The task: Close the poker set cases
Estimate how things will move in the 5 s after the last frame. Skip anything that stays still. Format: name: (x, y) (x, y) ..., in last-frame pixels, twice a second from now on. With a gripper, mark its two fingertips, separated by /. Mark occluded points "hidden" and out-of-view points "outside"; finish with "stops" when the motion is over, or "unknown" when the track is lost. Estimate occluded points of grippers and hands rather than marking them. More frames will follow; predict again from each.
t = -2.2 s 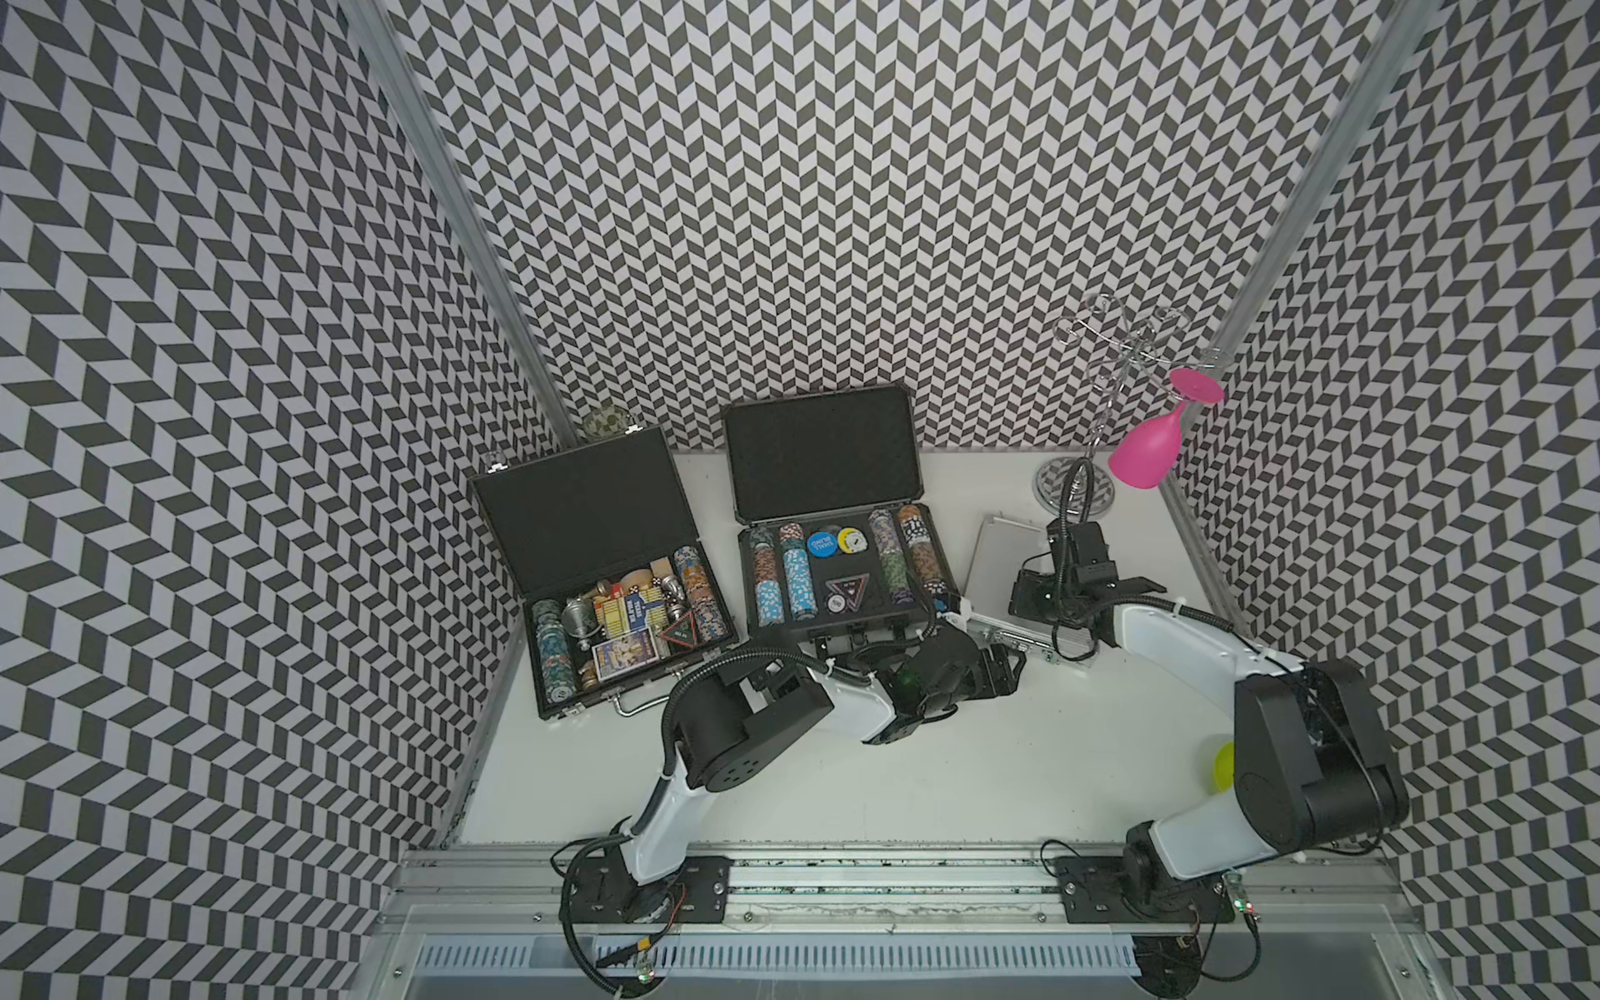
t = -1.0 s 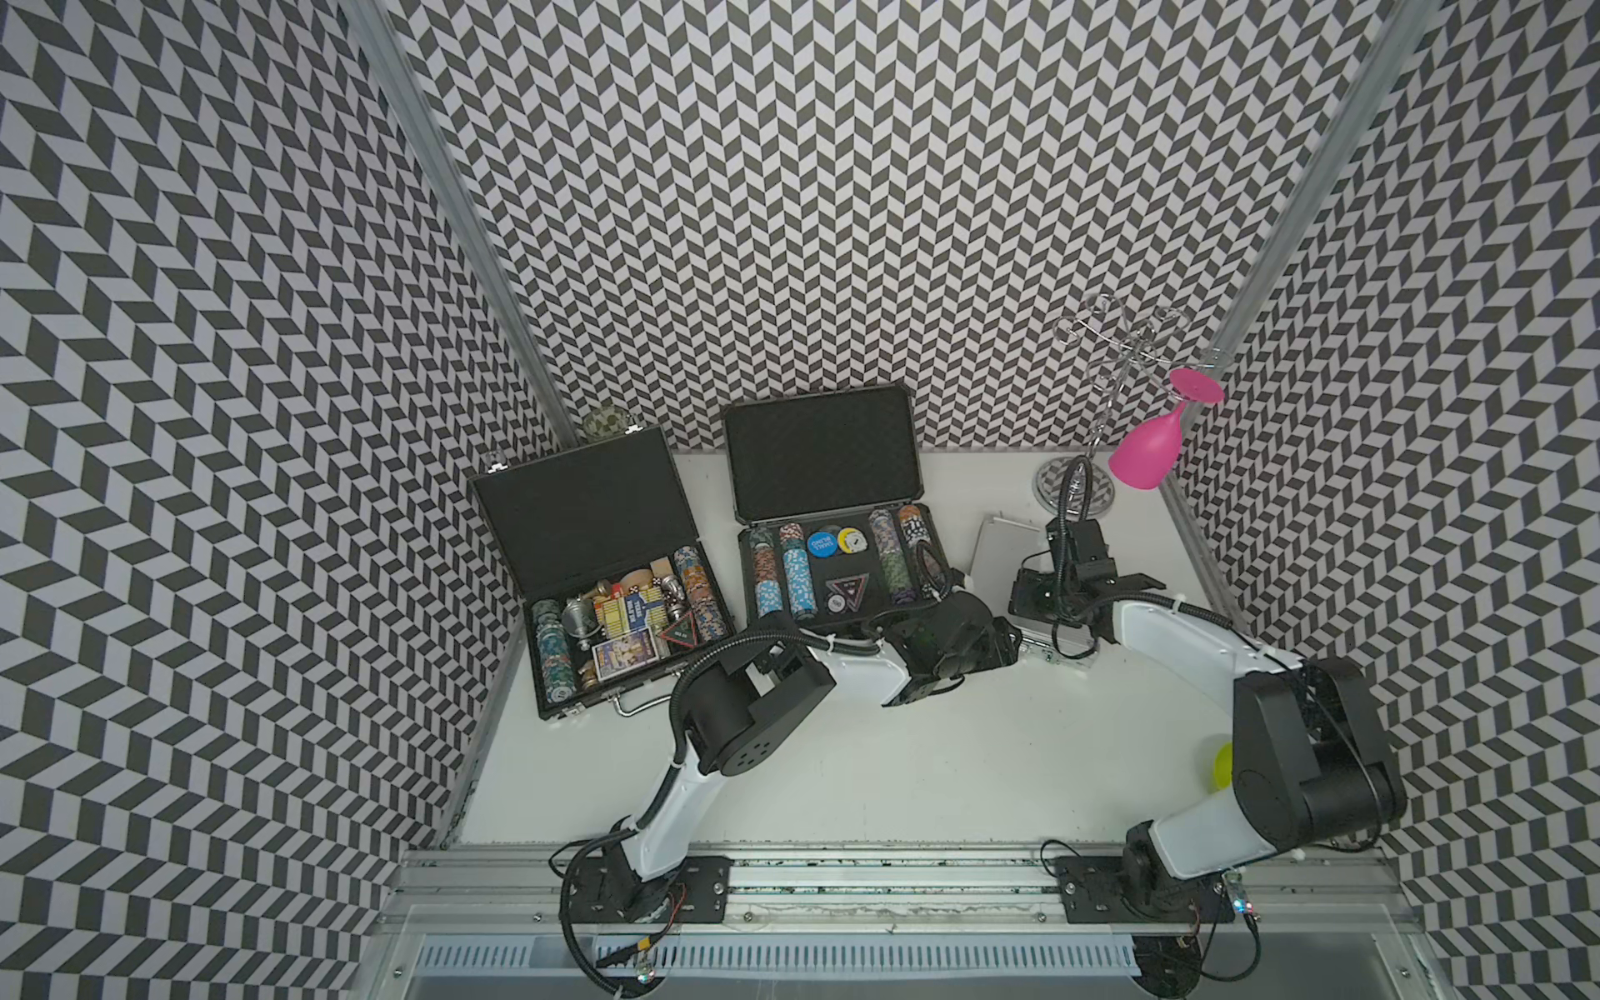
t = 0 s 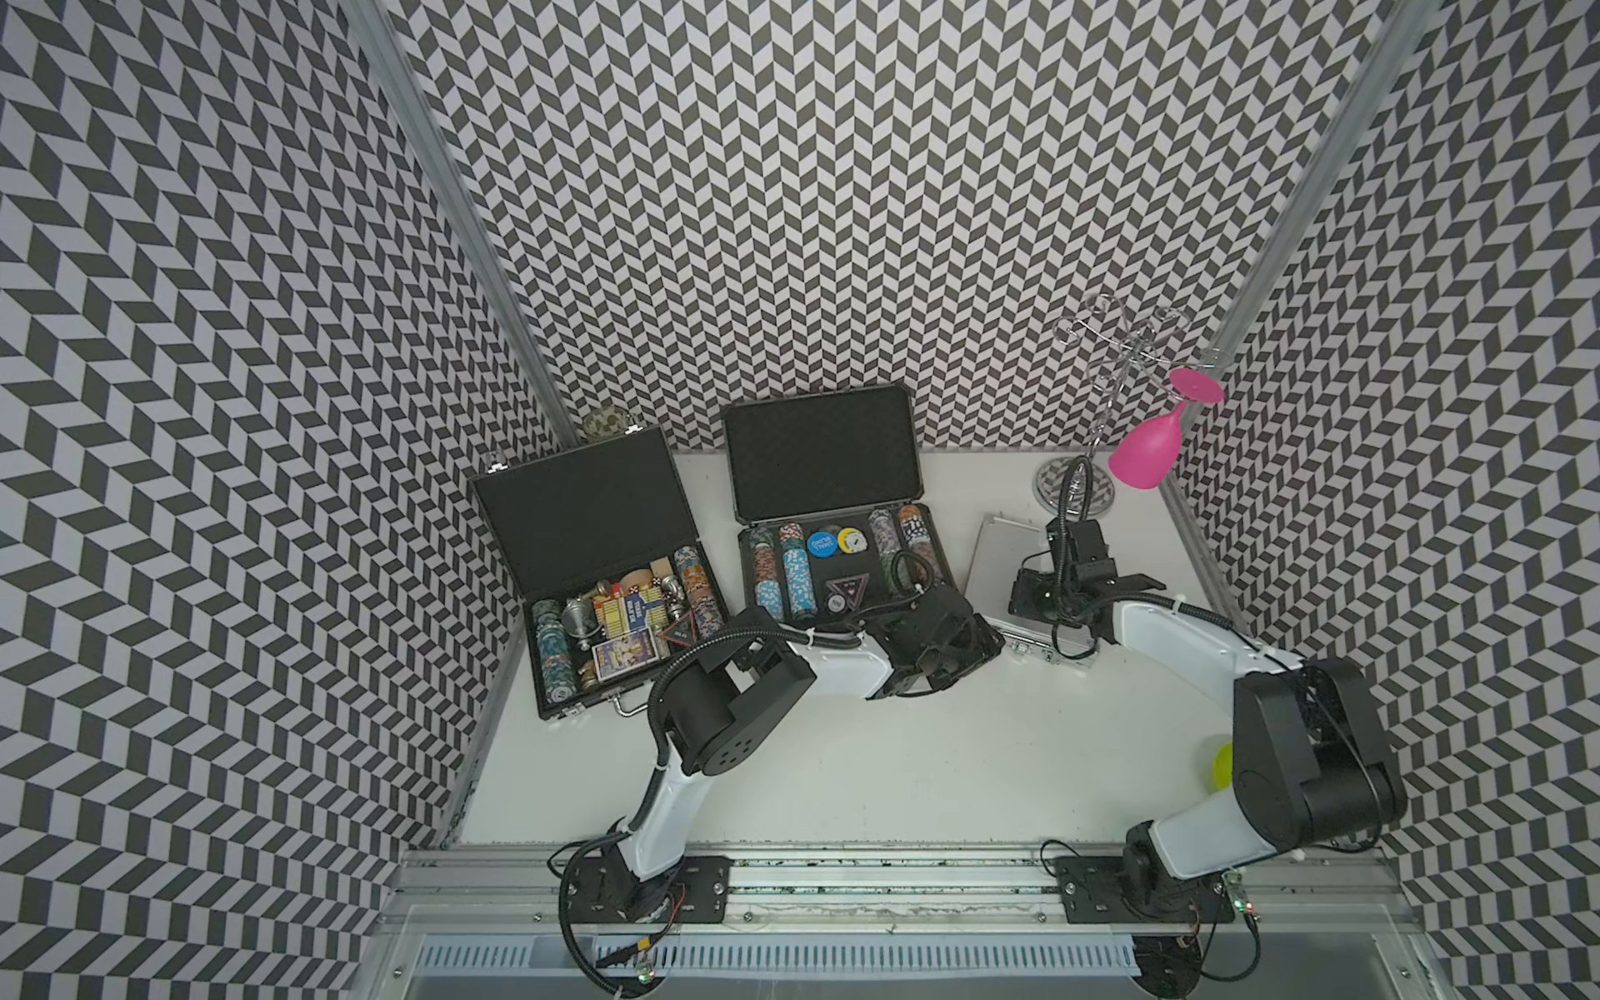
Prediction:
robot's left gripper: (972, 661)/(1004, 640) (982, 659)/(1012, 632) (982, 662)/(1011, 630) (979, 661)/(1006, 627) (978, 666)/(1003, 633) (984, 697)/(1006, 658) (995, 691)/(1014, 646) (1004, 683)/(1021, 638) (998, 679)/(1022, 636) (993, 683)/(1021, 643) (963, 709)/(998, 672)
robot's right gripper: (1016, 601)/(1018, 602) (1016, 602)/(1018, 602) (1014, 602)/(1016, 602) (1010, 603)/(1012, 604) (1008, 604)/(1011, 605) (1008, 604)/(1011, 605) (1013, 607)/(1016, 607) (1014, 606)/(1017, 607) (1020, 607)/(1023, 607) (1037, 615)/(1039, 615) (1041, 626)/(1044, 626)

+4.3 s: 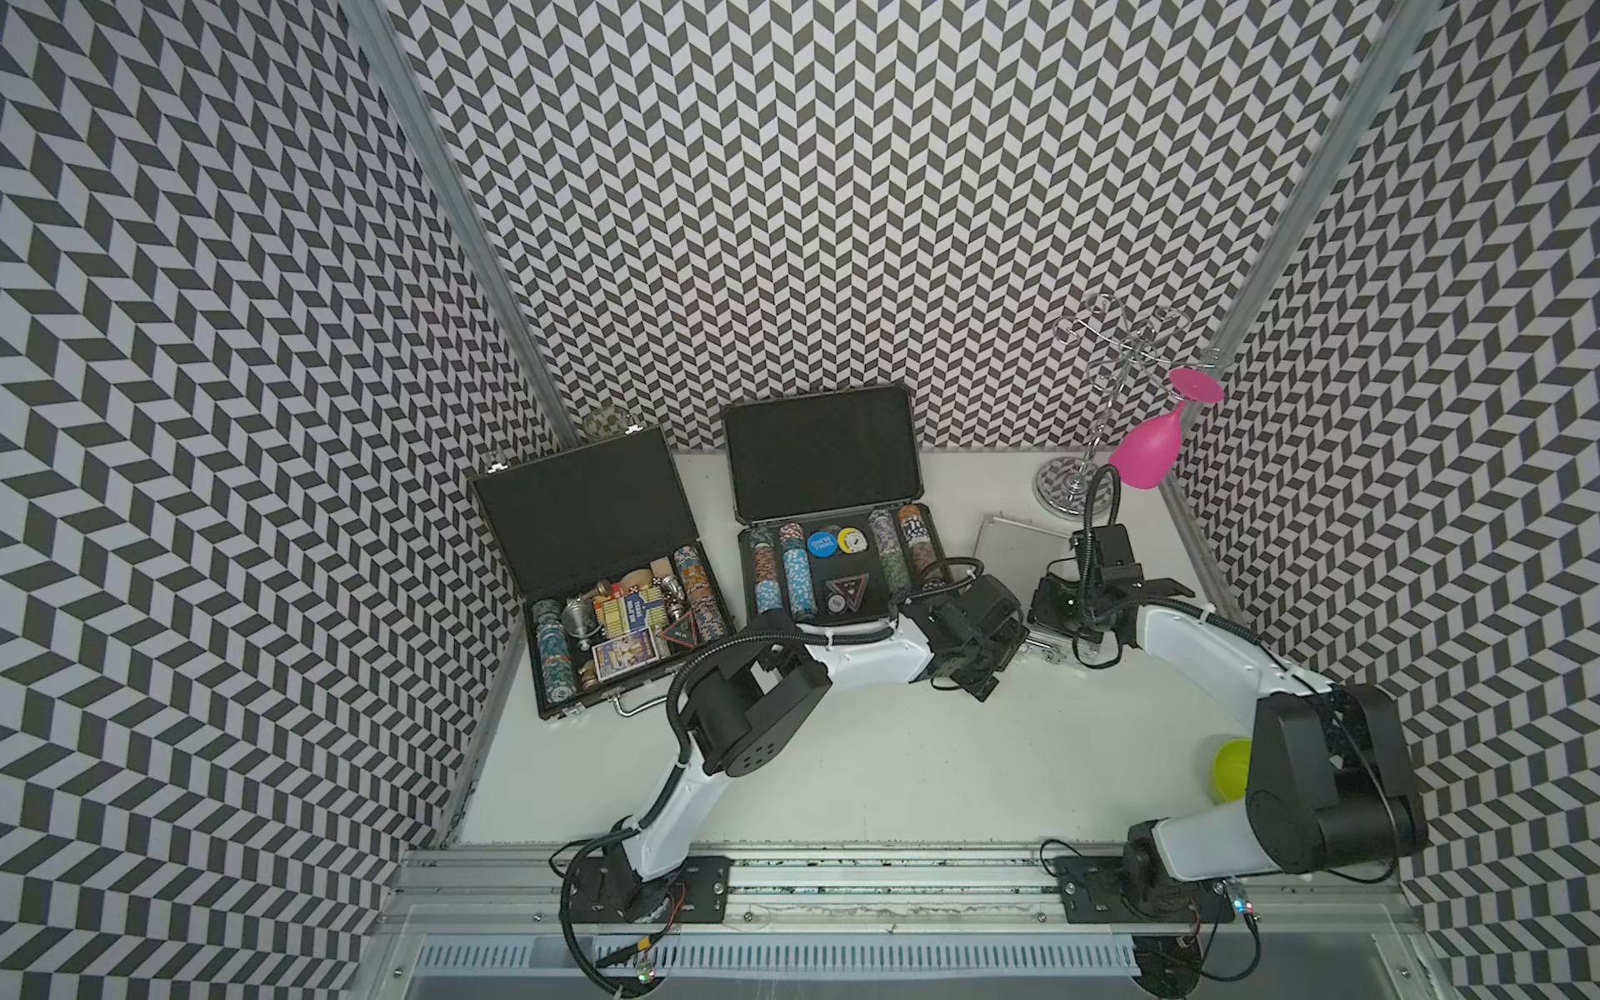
small silver aluminium case: (1035, 592) (1034, 594) (1033, 595) (1032, 595) (1032, 595) (1032, 595) (1054, 602) (1089, 610) (1103, 612) stops
robot's left gripper: (995, 681)/(1022, 641) (970, 708)/(1002, 669) (954, 694)/(996, 671) (882, 609)/(938, 608) (810, 629)/(866, 626) (806, 624)/(862, 621) (804, 619)/(860, 615) (814, 603)/(871, 600) (818, 608)/(875, 606) stops
robot's right gripper: (1035, 612)/(1037, 613) (1041, 625)/(1044, 626) (1038, 633)/(1041, 634) (1005, 610)/(1026, 615) (969, 563)/(999, 568) (964, 560)/(992, 561) (988, 572)/(1010, 572) (1037, 585)/(1063, 587) (1045, 594)/(1074, 611) (1066, 639)/(1086, 668) (1068, 633)/(1084, 664)

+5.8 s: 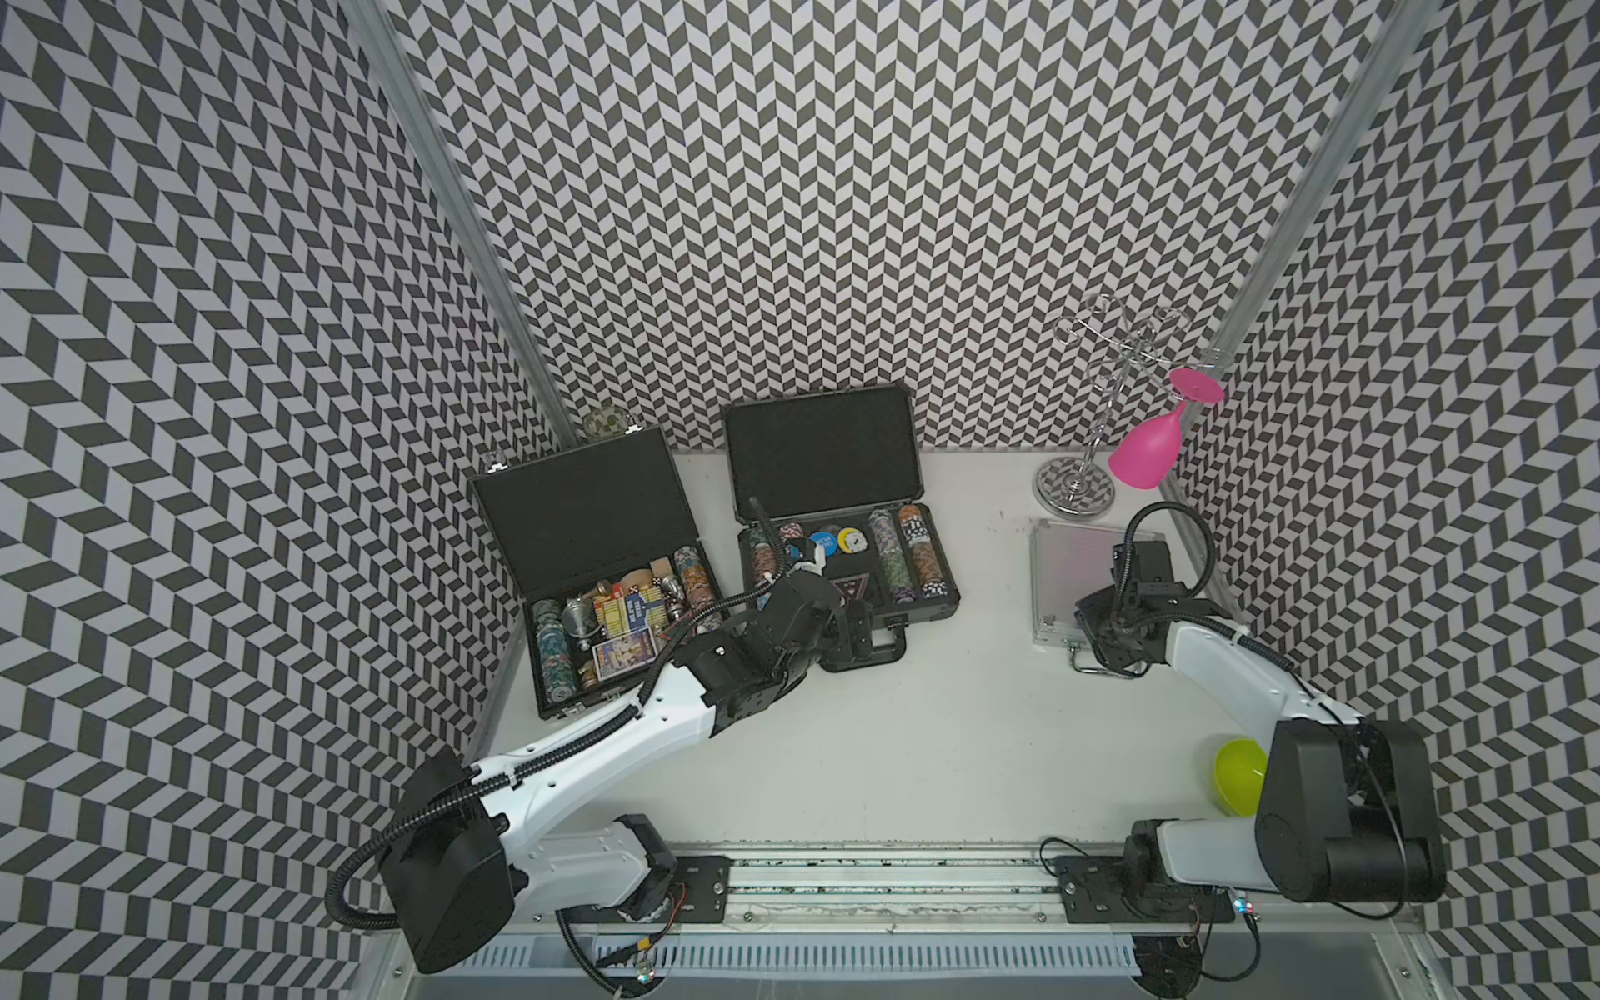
robot's left gripper: (815, 613)/(870, 610) (812, 612)/(868, 609) (797, 607)/(852, 602) (753, 584)/(804, 569) (722, 589)/(756, 573) (728, 589)/(749, 579) (733, 590)/(747, 584) (735, 588)/(746, 583) stops
robot's right gripper: (1085, 619)/(1096, 637) (1111, 619)/(1123, 638) (1131, 619)/(1144, 636) (1061, 539)/(1077, 551) (955, 561)/(971, 565) (950, 560)/(963, 561) (953, 545)/(965, 547) (947, 557)/(958, 558) stops

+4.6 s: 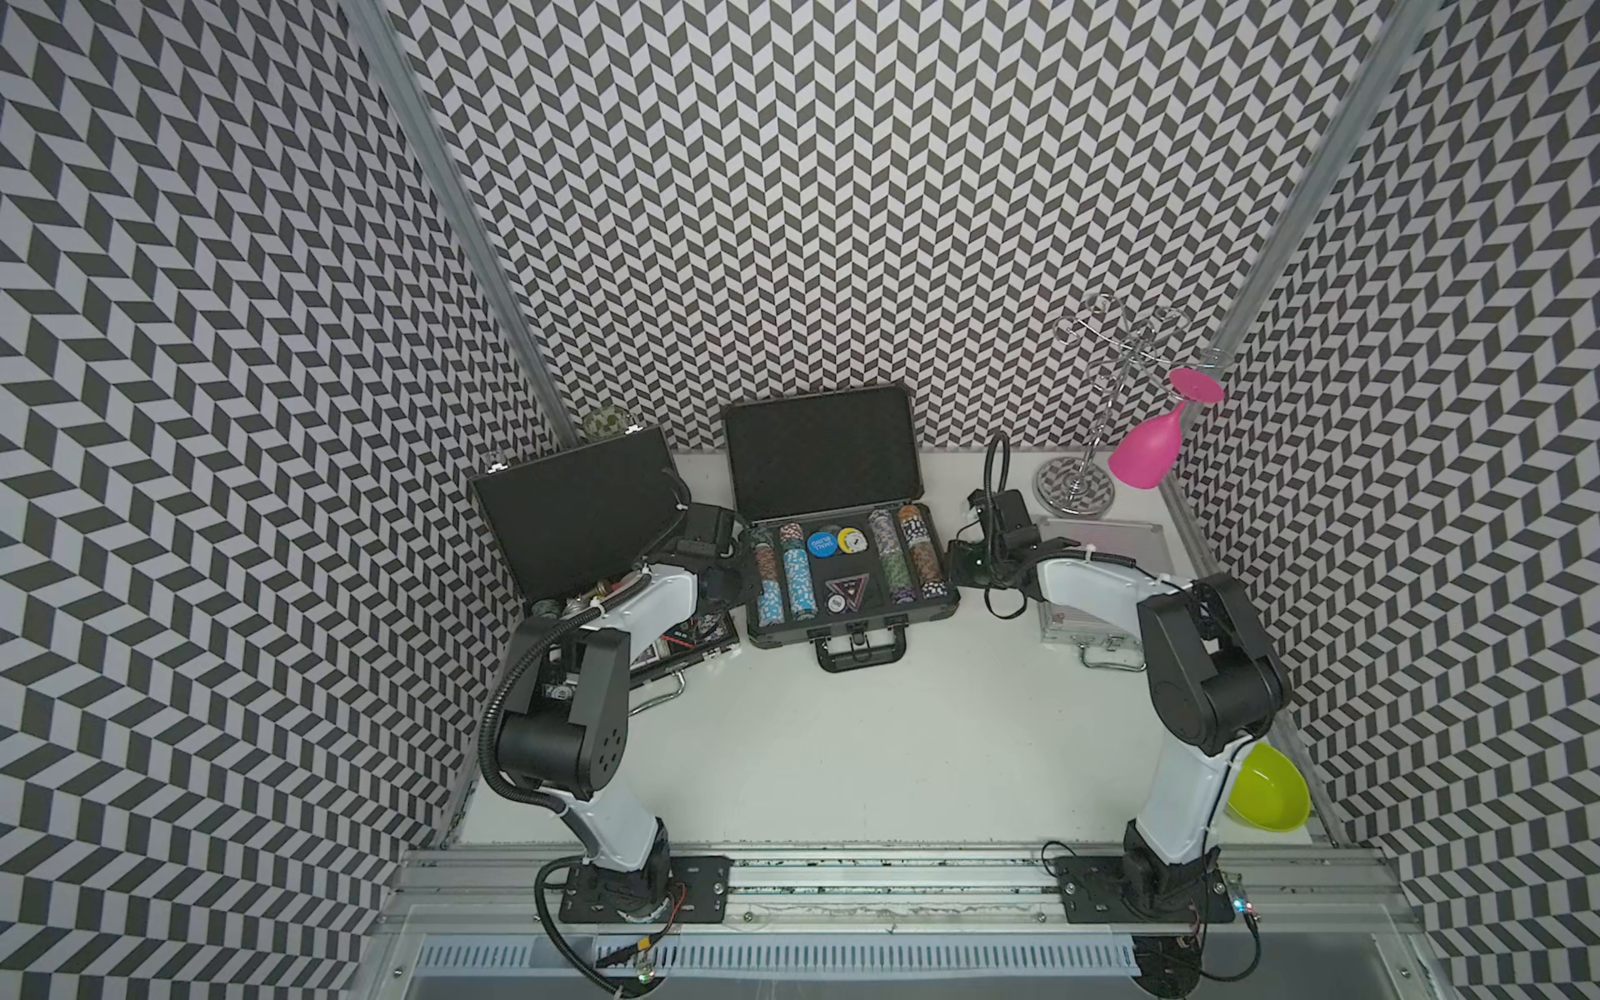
black poker case with black handle: (837, 520) (846, 520) (855, 521) (869, 523) (877, 525) stops
robot's left gripper: (744, 589)/(754, 586) (749, 587)/(758, 584) (759, 582)/(768, 579) (778, 585)/(789, 582) (767, 581)/(786, 574) (766, 568)/(789, 561) (766, 596)/(792, 589) (757, 599)/(784, 592) (756, 598)/(782, 590) (747, 587)/(773, 578) (744, 546)/(767, 533)
robot's right gripper: (944, 566)/(948, 567) (951, 570)/(955, 571) (962, 577)/(965, 578) (982, 578)/(988, 580) (994, 539)/(1014, 544) (977, 448)/(1001, 451) (960, 448)/(982, 450) (959, 454)/(975, 455) (957, 454)/(968, 455) (958, 459)/(962, 460) (971, 477)/(975, 478)

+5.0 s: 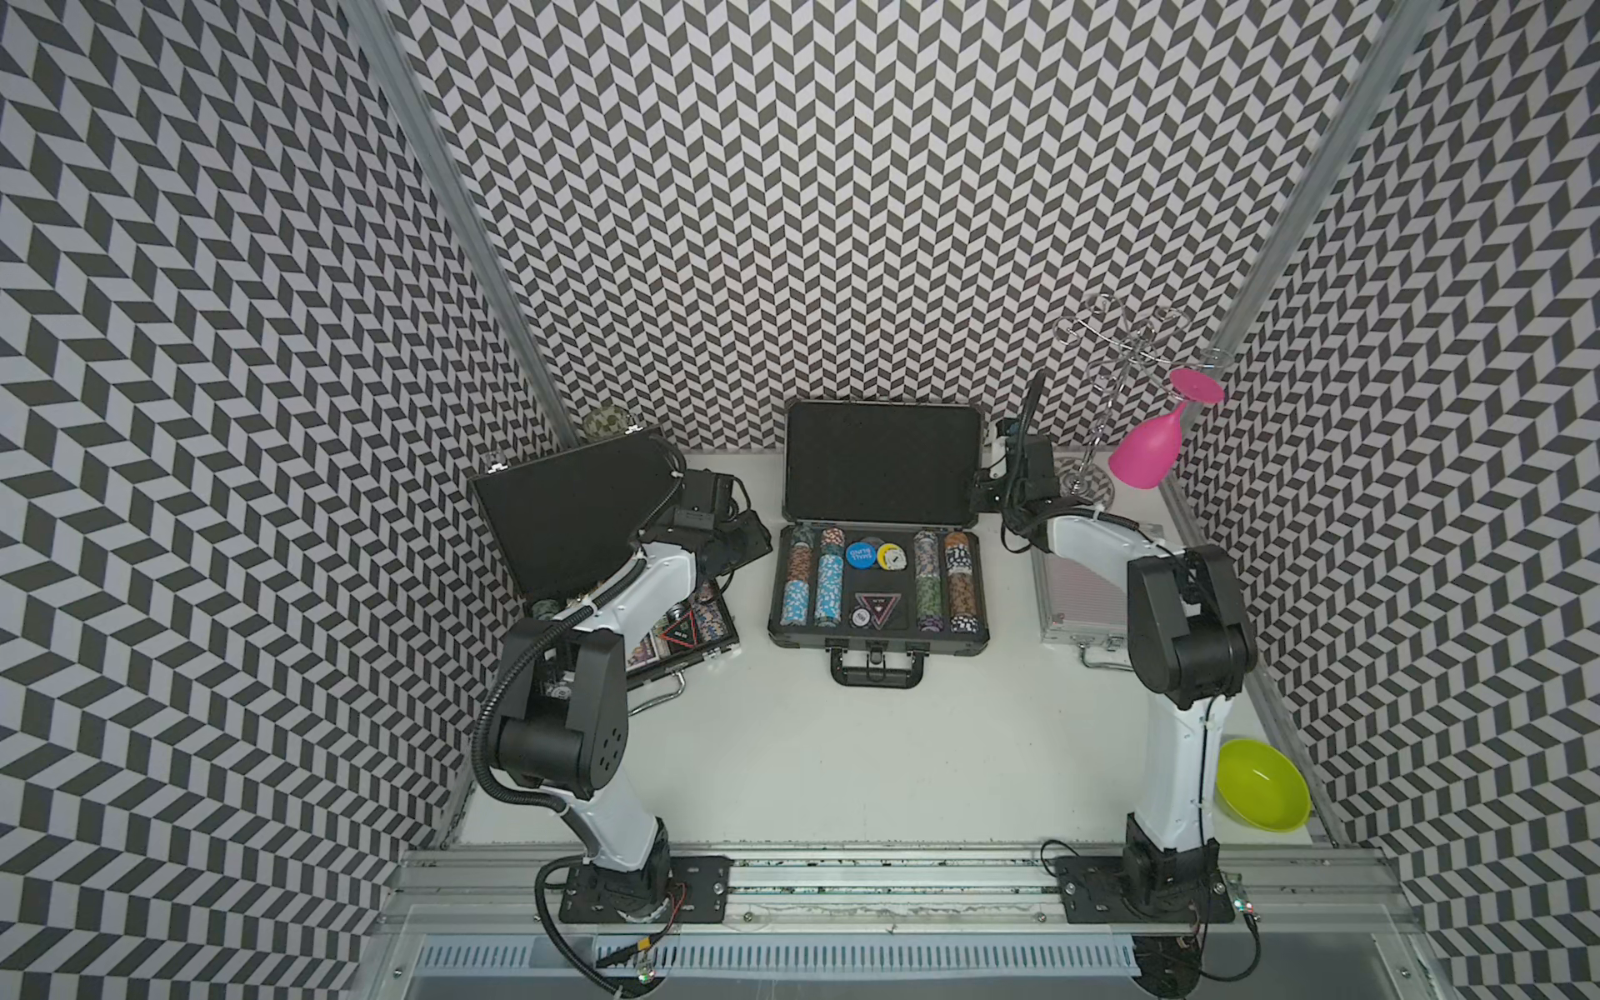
robot's left gripper: (744, 546)/(767, 533) (732, 535)/(755, 520) (735, 515)/(760, 497) (744, 508)/(767, 490) (767, 480)/(787, 462) (770, 483)/(789, 467) (785, 499)/(805, 485) (751, 509)/(777, 495) (749, 542)/(778, 529) (743, 565)/(773, 551) (758, 585)/(789, 573)
robot's right gripper: (971, 477)/(975, 478) (976, 484)/(980, 484) (978, 498)/(982, 497) (979, 514)/(985, 512) (978, 527)/(986, 525) (972, 543)/(983, 540) (977, 511)/(992, 509) (976, 479)/(995, 479) (974, 474)/(986, 473) (982, 466)/(984, 466) (965, 459)/(967, 459)

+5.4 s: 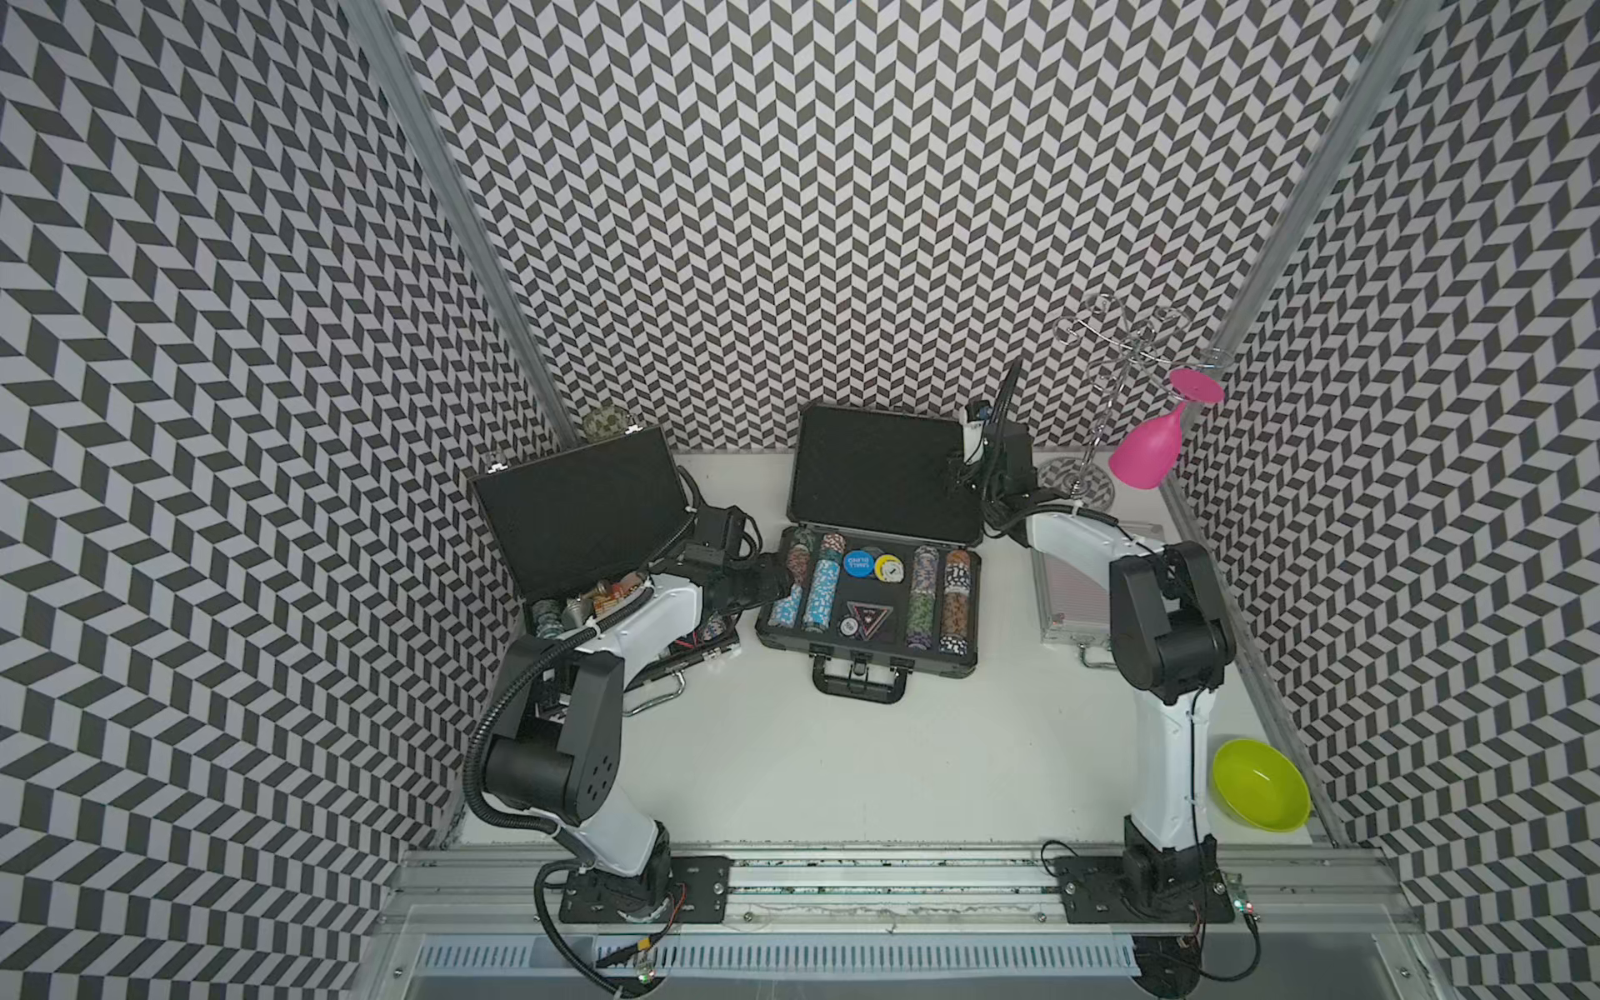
black poker case with black handle: (880, 545) (880, 545) (880, 545) (880, 545) (887, 540) (890, 538) (890, 546) (890, 554) (890, 560) (890, 565) (890, 580)
robot's left gripper: (761, 589)/(793, 578) (746, 586)/(779, 574) (742, 602)/(773, 589) (758, 597)/(786, 584) (783, 604)/(810, 593) (779, 600)/(810, 586) (778, 566)/(801, 552) (768, 561)/(787, 544) stops
robot's right gripper: (947, 455)/(957, 453) (963, 461)/(992, 461) (968, 478)/(995, 480) (974, 478)/(983, 480) (970, 462)/(978, 463) (973, 460)/(981, 459) (980, 468)/(988, 466) (981, 489)/(993, 486) (974, 508)/(996, 504) (975, 536)/(1003, 531) (989, 535)/(1019, 532)

